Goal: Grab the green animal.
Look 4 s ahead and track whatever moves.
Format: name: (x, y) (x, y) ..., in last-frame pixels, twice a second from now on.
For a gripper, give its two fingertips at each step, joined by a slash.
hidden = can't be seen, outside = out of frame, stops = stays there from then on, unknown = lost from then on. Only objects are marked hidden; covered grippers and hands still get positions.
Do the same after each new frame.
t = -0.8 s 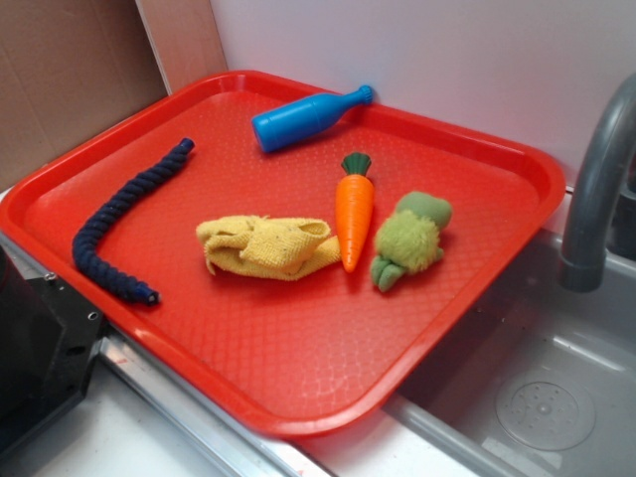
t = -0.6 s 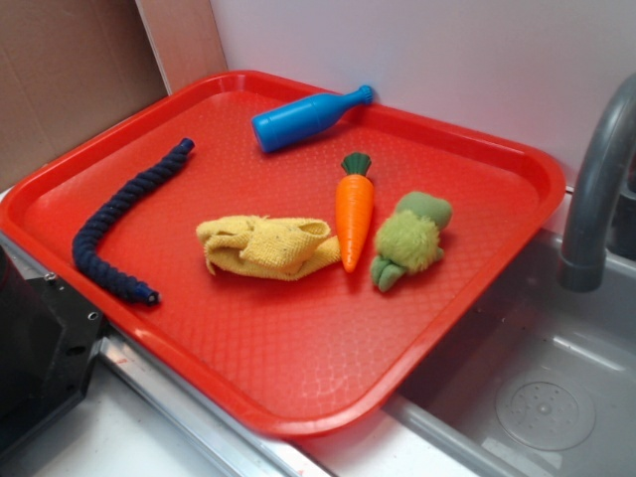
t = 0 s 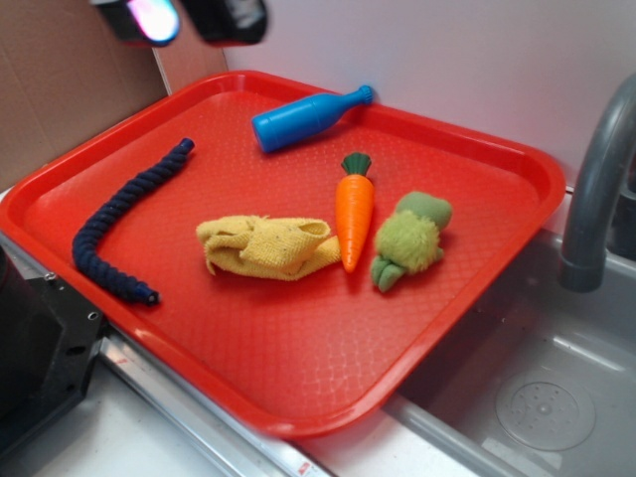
green plush animal: (408, 238) (408, 238) (408, 238) (406, 242) (401, 246) (394, 248) (386, 251) (366, 251) (338, 179)
orange toy carrot: (354, 207) (354, 207) (354, 207) (354, 207) (348, 202) (335, 191) (321, 179) (307, 171) (314, 163)
blue plastic bottle: (306, 118) (306, 118) (306, 118) (306, 118) (306, 118) (305, 117) (304, 117) (302, 109) (300, 102)
robot's right gripper: (188, 44)/(258, 42) (259, 58)/(339, 58) (383, 125)/(452, 153) (453, 186)/(511, 230) (414, 157)/(478, 203) (375, 150)/(444, 189) (377, 201)/(441, 236) (391, 249)/(439, 278) (363, 188)/(411, 211)

